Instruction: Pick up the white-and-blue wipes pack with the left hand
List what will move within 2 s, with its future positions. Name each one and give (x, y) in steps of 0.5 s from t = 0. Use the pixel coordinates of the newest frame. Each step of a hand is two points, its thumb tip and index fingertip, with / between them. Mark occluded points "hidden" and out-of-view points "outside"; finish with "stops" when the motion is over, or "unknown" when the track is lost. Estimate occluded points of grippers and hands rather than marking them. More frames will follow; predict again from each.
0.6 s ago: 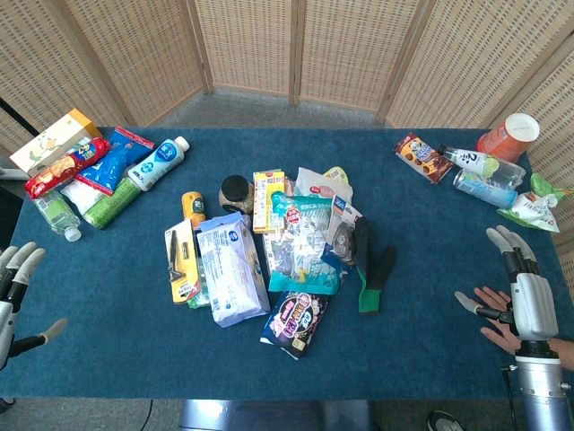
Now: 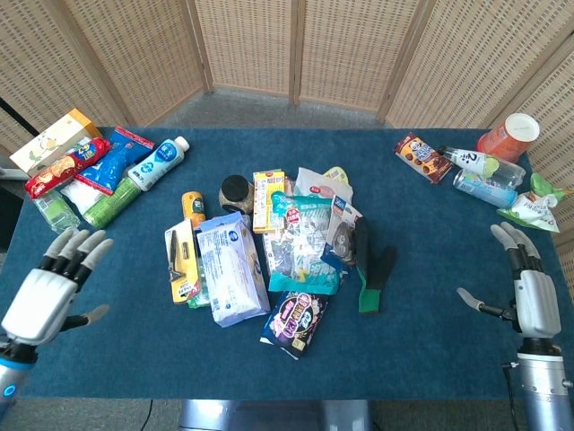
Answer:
left robot hand: (108, 307)/(112, 241) (199, 289)/(235, 259) (214, 295)/(255, 268) (215, 294)/(261, 270) (213, 291)/(260, 268)
right robot hand: (458, 289)/(492, 226) (466, 286)/(504, 224) (472, 285)/(515, 221) stops

